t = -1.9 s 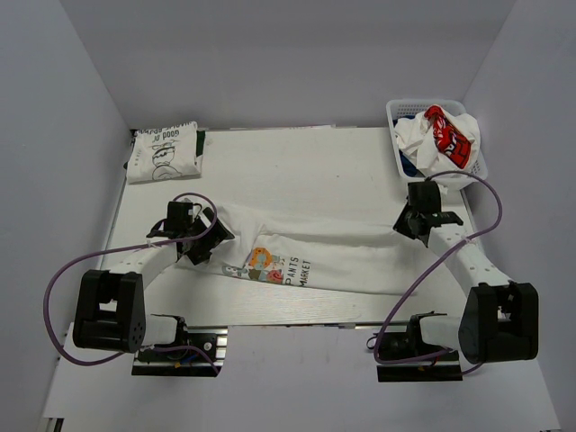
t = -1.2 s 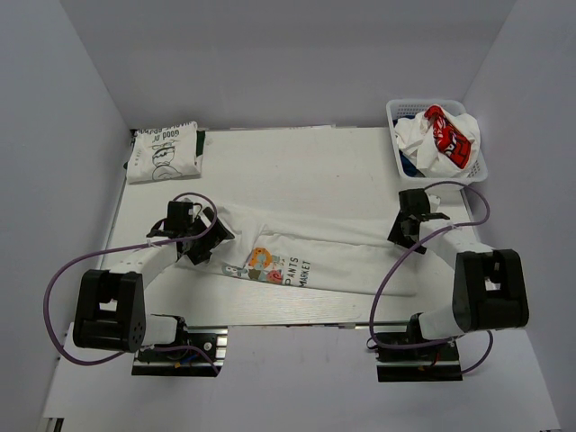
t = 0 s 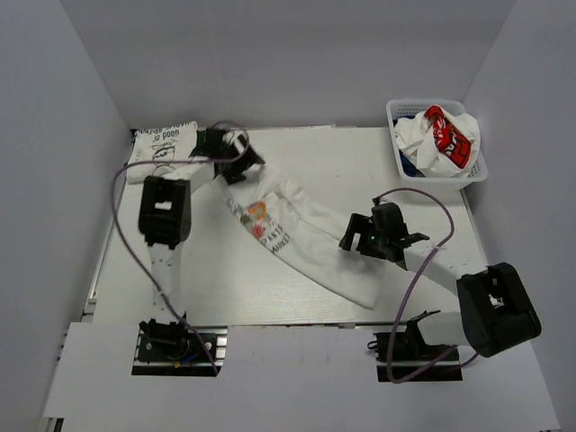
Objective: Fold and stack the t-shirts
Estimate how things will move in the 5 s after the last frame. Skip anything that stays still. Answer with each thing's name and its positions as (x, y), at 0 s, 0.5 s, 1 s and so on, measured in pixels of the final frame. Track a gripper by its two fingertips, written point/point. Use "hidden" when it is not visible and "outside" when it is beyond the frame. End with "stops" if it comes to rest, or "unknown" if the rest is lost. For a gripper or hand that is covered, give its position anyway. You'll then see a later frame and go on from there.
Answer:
white t-shirt with colorful cartoon print: (301, 234) (287, 223) (287, 223) (287, 223) (287, 223) (287, 223) (289, 213) (289, 192) (290, 186) stops
robot's left gripper: (246, 178)/(264, 164) (290, 143)/(304, 134) (287, 129)/(304, 120) (249, 186)/(270, 180) (241, 309)/(263, 298) (255, 322)/(255, 322) (266, 286)/(266, 286) (265, 221)/(265, 221) (260, 191)/(260, 191) (251, 173)/(276, 166) (232, 208)/(258, 200)
robot's right gripper: (340, 246)/(364, 251) (291, 317)/(306, 302) (293, 303)/(309, 283) (307, 285)/(332, 277) (318, 306)/(342, 303) (324, 309)/(330, 309) (324, 288)/(324, 288) (320, 222)/(320, 222) (318, 194)/(318, 194) (306, 188)/(324, 190) (284, 202)/(307, 201)

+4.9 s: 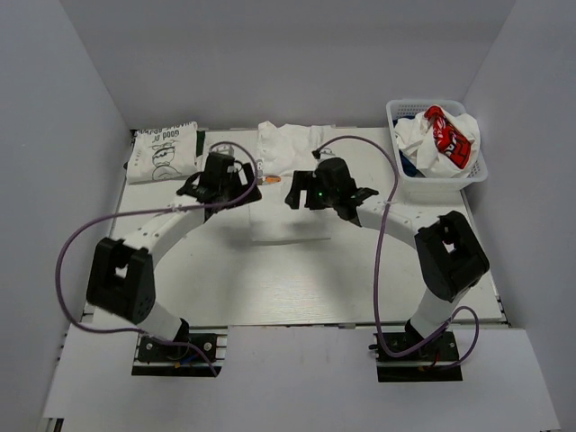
white t-shirt with colorful cartoon print: (290, 185) (290, 185) (288, 205) (286, 229) stops
robot's left gripper: (234, 201)/(260, 194) (244, 216)/(268, 208) (269, 236)/(290, 229) (251, 238)/(276, 234) (231, 245)/(252, 237) (249, 242)/(249, 242) (254, 222)/(254, 222) (250, 235)/(250, 235) (234, 235)/(259, 229) (229, 279)/(254, 270) (243, 288)/(252, 284)
robot's right gripper: (286, 200)/(309, 199) (294, 208)/(318, 209) (299, 235)/(321, 236) (302, 262)/(326, 257) (314, 232)/(340, 230) (320, 229)/(320, 229) (323, 221)/(323, 221) (327, 230)/(327, 230) (316, 230)/(340, 230) (314, 269)/(337, 266) (312, 289)/(336, 288)

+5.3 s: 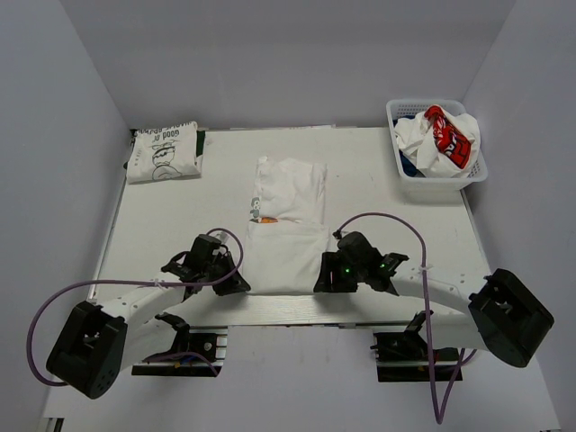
white t-shirt with colorful cartoon print: (287, 227) (288, 227) (289, 212) (291, 198) (291, 188) (289, 183) stops
robot's left gripper: (249, 288)/(249, 288) (249, 282)/(249, 282) (254, 217)/(254, 217) (258, 165)/(258, 165) (259, 154)/(259, 154) (248, 155)/(269, 146) (252, 154)/(274, 145) (264, 197)/(282, 187) (251, 192)/(272, 184) (260, 160)/(281, 155) (258, 163)/(279, 158)
robot's right gripper: (314, 289)/(328, 290) (322, 285)/(322, 285) (322, 232)/(322, 232) (336, 184)/(336, 184) (330, 164)/(330, 164) (310, 152)/(330, 157) (302, 157)/(319, 158) (288, 195)/(298, 201) (294, 185)/(309, 187) stops

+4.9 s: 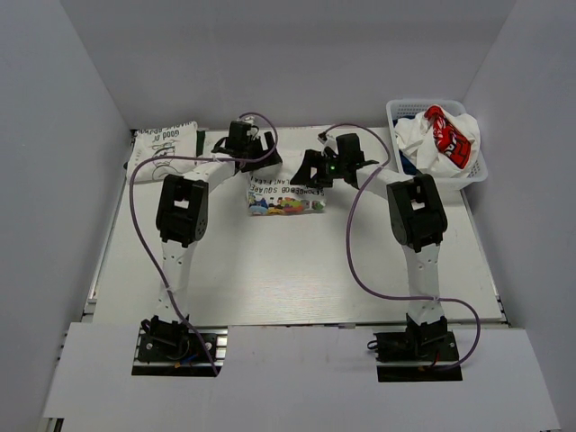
white t-shirt with colorful cartoon print: (286, 183) (286, 183) (286, 183) (285, 182) (267, 175) (216, 149) (184, 132) (175, 132) (169, 142) (168, 148) (167, 149)
robot's left gripper: (258, 166)/(280, 161) (246, 160)/(270, 156) (242, 180)/(265, 178) (260, 178)/(261, 178) (238, 167)/(238, 167) (201, 125)/(202, 125) (171, 104)/(172, 104) (165, 103)/(165, 103) (145, 107)/(146, 108) (122, 126)/(148, 127) (138, 136)/(164, 130)
robot's right gripper: (291, 183)/(307, 185) (299, 182)/(317, 181) (317, 213)/(337, 213) (332, 221)/(355, 221) (347, 221)/(373, 221) (350, 221)/(377, 221) (349, 222)/(376, 222) (347, 222)/(373, 222) (341, 222)/(366, 222) (338, 215)/(363, 216) (339, 209)/(364, 210)

